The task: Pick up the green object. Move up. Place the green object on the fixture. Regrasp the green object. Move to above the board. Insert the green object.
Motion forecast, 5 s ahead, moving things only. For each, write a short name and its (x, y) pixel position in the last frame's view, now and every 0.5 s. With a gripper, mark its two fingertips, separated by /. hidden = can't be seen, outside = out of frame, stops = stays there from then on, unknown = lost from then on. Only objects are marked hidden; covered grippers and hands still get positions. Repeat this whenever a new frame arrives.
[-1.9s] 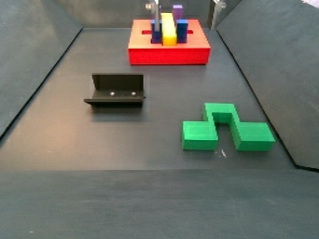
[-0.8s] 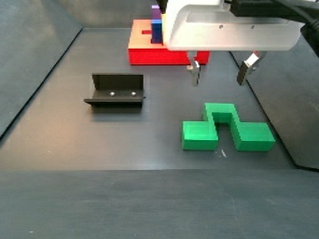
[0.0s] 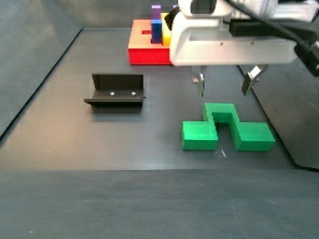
gripper: (199, 93)/(241, 93) (201, 99)/(241, 99) (201, 108)/(240, 107) (201, 113)/(239, 112) (201, 114)/(239, 113) (202, 115)/(240, 115) (201, 115)/(239, 114) (201, 115)/(239, 114) (211, 114)/(229, 114) stops

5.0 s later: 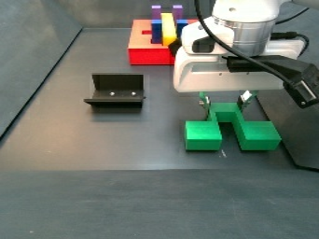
green arch-shaped block: (231, 128) (232, 126) (221, 116) (211, 105) (200, 95) (171, 68) (142, 41) (113, 18) (98, 27) (93, 43) (101, 53)
gripper: (211, 113)/(228, 113) (212, 111)/(229, 111) (217, 94)/(235, 94) (208, 90)/(227, 90) (181, 79)/(200, 80) (155, 55)/(174, 57) (129, 23)/(150, 25) outside outside/(118, 4) (86, 22)/(107, 24) (94, 28)/(114, 29)

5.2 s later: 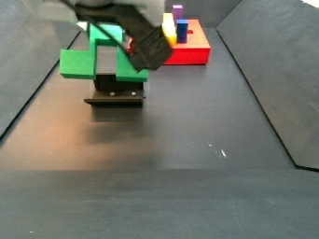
green arch-shaped block: (105, 56) (105, 65) (106, 75) (108, 78) (112, 80) (115, 81) stops
gripper: (96, 36)/(115, 38) (100, 48)/(116, 50) (98, 52)/(114, 53) (103, 60)/(119, 61) (106, 62)/(122, 62) (92, 46)/(130, 50) (81, 23)/(122, 29) (68, 24)/(111, 27) (64, 27)/(108, 27) (63, 27)/(109, 25) (72, 23)/(115, 18)

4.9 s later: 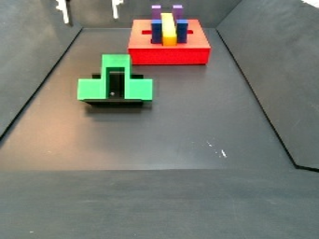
gripper: (70, 24)/(114, 19) (80, 30)/(119, 25) (89, 44)/(126, 40) (95, 49)/(131, 46) (102, 61)/(137, 58) (100, 65)/(135, 62) (101, 70)/(135, 67) (100, 71)/(135, 68) (110, 69)/(125, 68) (109, 69)/(125, 67) (108, 66)/(123, 65)

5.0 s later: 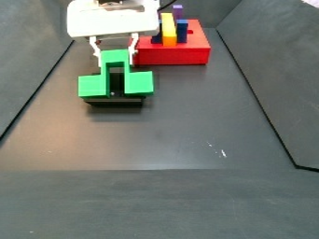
green arch-shaped block: (116, 76) (114, 66) (101, 2) hidden hidden hidden hidden hidden hidden hidden hidden
gripper: (108, 66)/(123, 65) (106, 59)/(122, 58) outside outside outside outside outside outside outside outside outside

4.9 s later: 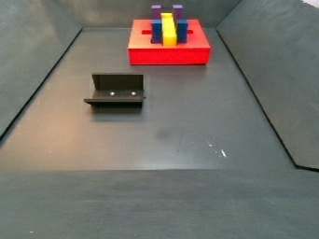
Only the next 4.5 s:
green arch-shaped block: hidden hidden (168, 2) (169, 9) (167, 14) (167, 17) (168, 18) (168, 18) (168, 20) (168, 27)
gripper: outside outside outside outside (159, 2)/(171, 3) (159, 5)/(172, 5) (160, 6)/(173, 6) (160, 6)/(173, 6) (161, 8)/(173, 8) (159, 18)/(171, 18)

